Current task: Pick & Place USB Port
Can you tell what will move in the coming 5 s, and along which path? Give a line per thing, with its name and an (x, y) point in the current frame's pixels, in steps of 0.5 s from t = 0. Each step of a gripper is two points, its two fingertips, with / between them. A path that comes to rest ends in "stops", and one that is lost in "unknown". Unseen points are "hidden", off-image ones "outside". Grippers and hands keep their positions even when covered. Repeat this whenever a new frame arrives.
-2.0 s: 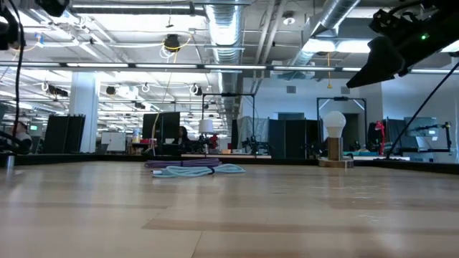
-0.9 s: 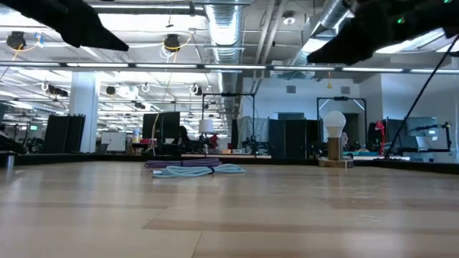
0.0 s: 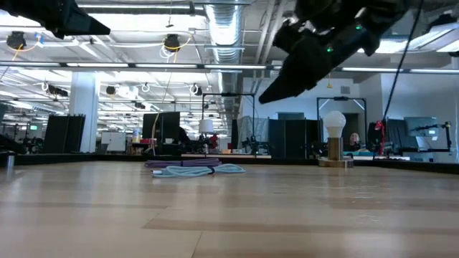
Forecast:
purple coiled USB cable: (183, 163) (183, 163) (183, 163) (183, 163) (183, 163) (183, 163) (186, 159) (191, 147) (208, 103) (274, 89) (333, 72)
robot's left gripper: (110, 32)/(110, 32) (113, 37)/(114, 37) (115, 42)/(115, 42) stops
robot's right gripper: (261, 98)/(260, 99) (226, 110)/(227, 110) (211, 140)/(214, 139) (201, 160)/(204, 157) (204, 160)/(207, 158) (208, 163)/(211, 161) (207, 179)/(209, 178) (200, 142)/(200, 142) (222, 103)/(222, 103) (283, 89)/(283, 89) (343, 56)/(343, 56)

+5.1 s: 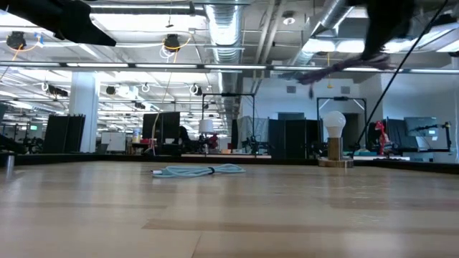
purple coiled USB cable: (344, 69) (425, 76) hidden hidden hidden hidden hidden hidden hidden hidden hidden
robot's right gripper: (357, 58)/(357, 58) outside outside outside outside outside outside outside/(452, 37) (295, 69)/(292, 69) (250, 126)/(246, 119) (224, 157)/(220, 147)

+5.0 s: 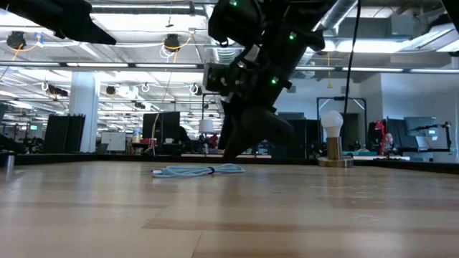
light blue coiled USB cable: (199, 171) (199, 171) (197, 171) (204, 144) (211, 118) (276, 75) (389, 47) (450, 81) hidden hidden hidden
robot's right gripper: (224, 157)/(220, 147) (215, 156)/(213, 150) (217, 182)/(215, 176) (212, 172)/(212, 171) (223, 113)/(223, 113) (282, 68)/(282, 68) (376, 39)/(376, 39) outside outside outside outside

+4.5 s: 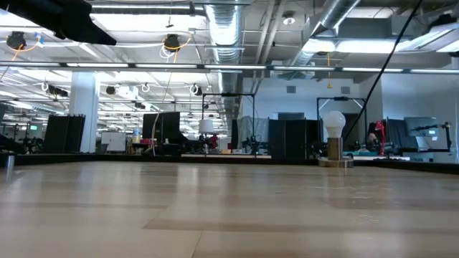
robot's left gripper: (116, 42)/(116, 42) (116, 42)/(116, 42) (116, 42)/(116, 42) (116, 42)/(116, 42) (116, 42)/(116, 42) (116, 42)/(116, 42) (121, 41)/(121, 41) outside outside outside outside

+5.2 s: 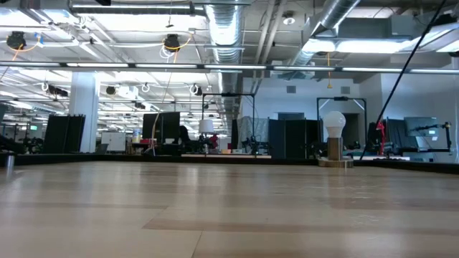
robot's left gripper: outside outside outside outside outside outside outside outside (118, 25)/(118, 25) (118, 41)/(118, 41) (117, 47)/(117, 47)
robot's right gripper: outside outside outside outside outside outside outside outside outside (369, 29)/(368, 29) (361, 50)/(361, 50)

